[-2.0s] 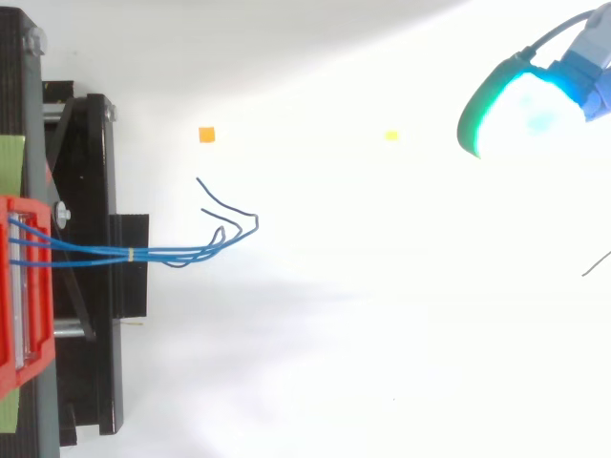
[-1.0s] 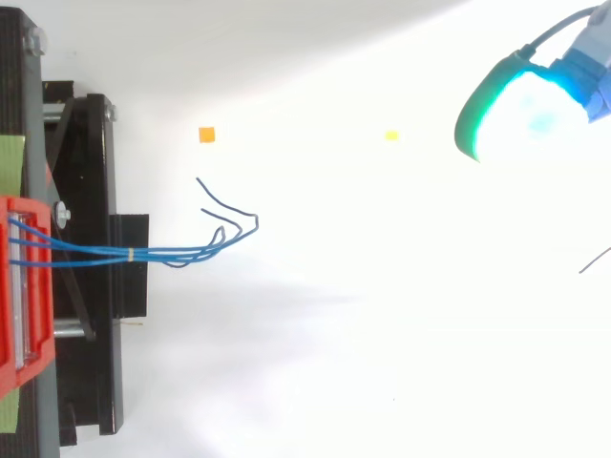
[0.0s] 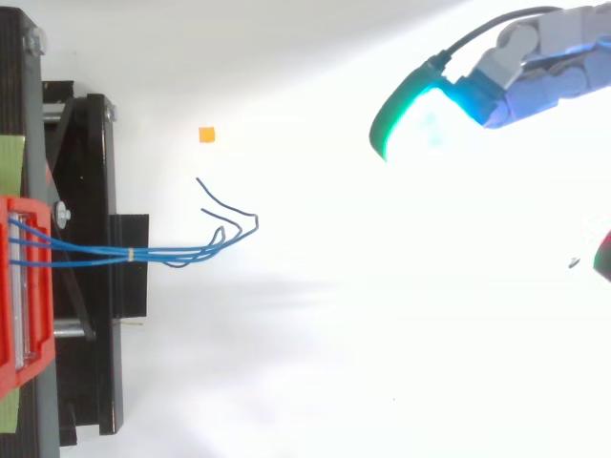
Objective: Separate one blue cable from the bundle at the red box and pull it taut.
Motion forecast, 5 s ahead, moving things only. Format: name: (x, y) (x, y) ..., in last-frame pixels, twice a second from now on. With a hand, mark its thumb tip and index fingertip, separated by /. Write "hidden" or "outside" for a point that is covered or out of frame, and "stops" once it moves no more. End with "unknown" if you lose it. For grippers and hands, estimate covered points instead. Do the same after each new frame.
robot hand: (587, 256)/(403, 162) (548, 267)/(379, 168) (489, 278)/(340, 173) (430, 279)/(300, 176) (372, 272)/(260, 177) (313, 266)/(220, 177) (277, 276)/(188, 198) (246, 292)/(159, 224) (230, 307)/(144, 245) (224, 321)/(140, 261) (213, 329)/(134, 274)

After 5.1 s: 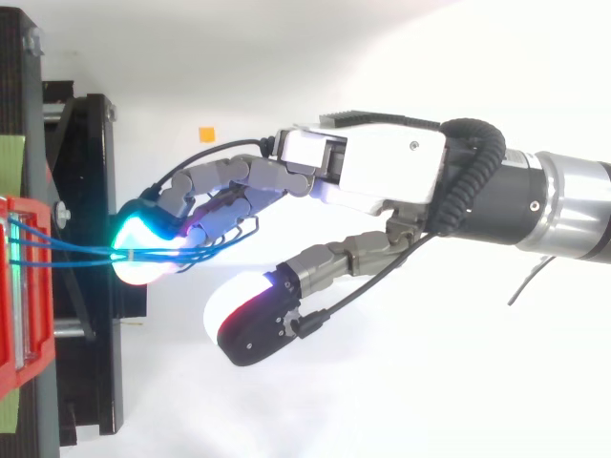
blue cable bundle: (143, 250) (143, 250) (143, 250) (143, 250) (143, 250) (143, 250) (145, 246) (141, 263) (141, 265) (143, 262) (145, 258)
robot hand: (211, 331)/(133, 277) (220, 315)/(137, 272) (217, 291)/(127, 255) (205, 303)/(133, 273) (204, 308)/(138, 283) (207, 308)/(143, 288) (210, 289)/(149, 275) (201, 313)/(139, 294) (195, 325)/(132, 305) (188, 308)/(137, 299) (182, 290)/(141, 293)

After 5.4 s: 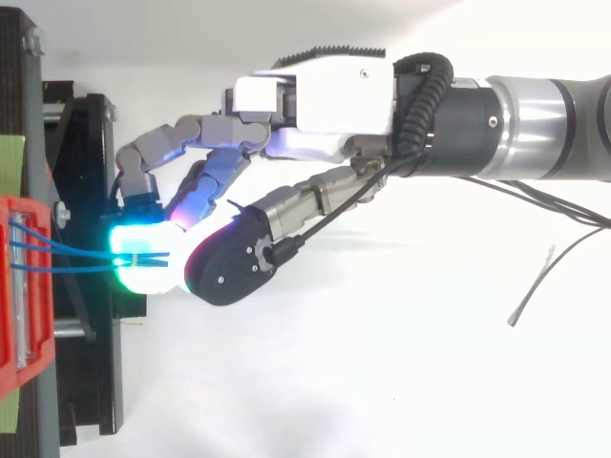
blue cable bundle: (147, 255) (150, 256) (151, 256) (152, 249) (152, 242) (150, 237) (148, 231) (147, 222) (157, 217) stops
robot hand: (177, 276)/(145, 288) (170, 276)/(151, 290) (169, 279)/(153, 289) (171, 273)/(154, 281) (167, 263)/(153, 273) (161, 255)/(150, 269) (159, 245)/(150, 262) (158, 233)/(153, 253) (177, 229)/(171, 247) (190, 238)/(171, 247) (190, 240)/(174, 249)

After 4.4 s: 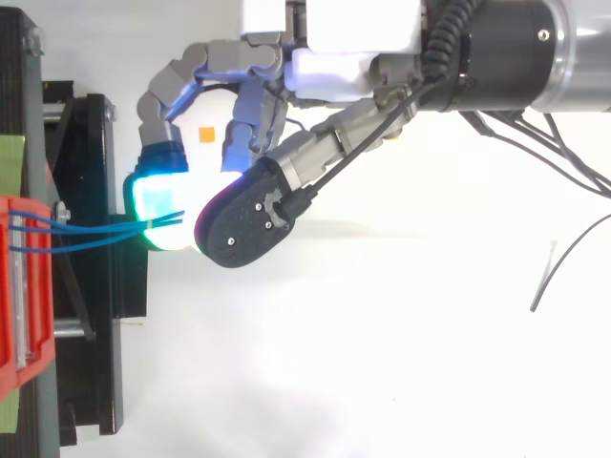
robot hand: (190, 238)/(171, 246) (190, 240)/(174, 249) (188, 238)/(174, 250) (176, 232)/(168, 250) (175, 242)/(169, 255) (178, 245)/(170, 258) (189, 256)/(172, 258) (195, 265)/(173, 258) (197, 268)/(174, 258) (193, 262)/(174, 258) (186, 255)/(174, 257)

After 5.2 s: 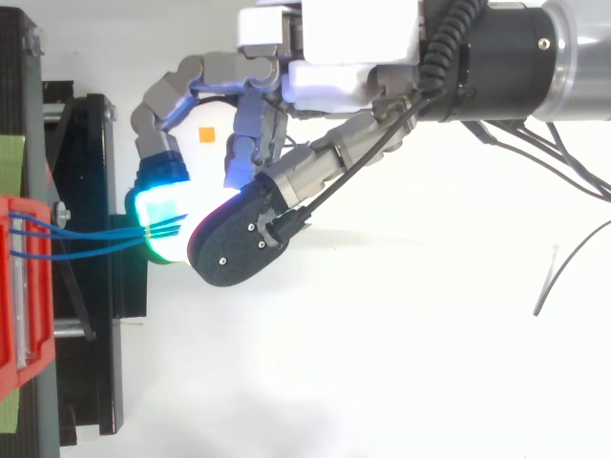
robot hand: (184, 256)/(174, 257) (186, 256)/(174, 255) (187, 250)/(170, 253) (184, 240)/(167, 251) (168, 221)/(167, 251) (176, 225)/(167, 253) (185, 252)/(168, 253) (191, 258)/(170, 255) (194, 260)/(171, 257) (187, 253)/(172, 257) (186, 258)/(174, 260)

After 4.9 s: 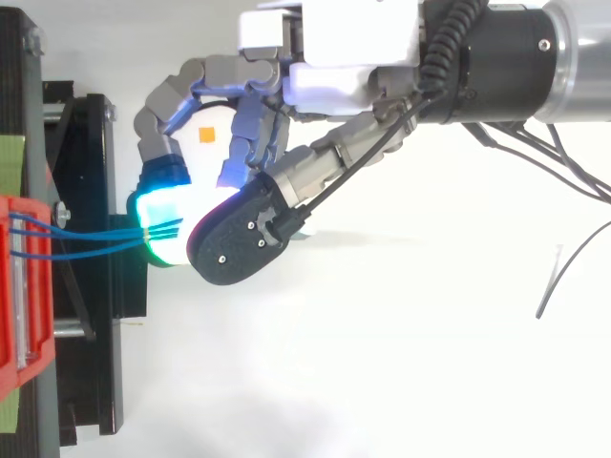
blue cable bundle: (155, 228) (155, 229) (154, 228) (153, 222) (154, 219) (155, 222) (155, 229) (155, 233) (155, 240) (150, 247) (145, 252)
robot hand: (183, 255)/(175, 260) (195, 268)/(173, 261) (202, 276)/(171, 260) (203, 275)/(168, 253) (199, 269)/(170, 251) (193, 255)/(176, 251) (196, 254)/(183, 253) (191, 248)/(179, 254) (189, 255)/(186, 266) (176, 265)/(174, 275) (163, 273)/(160, 281)

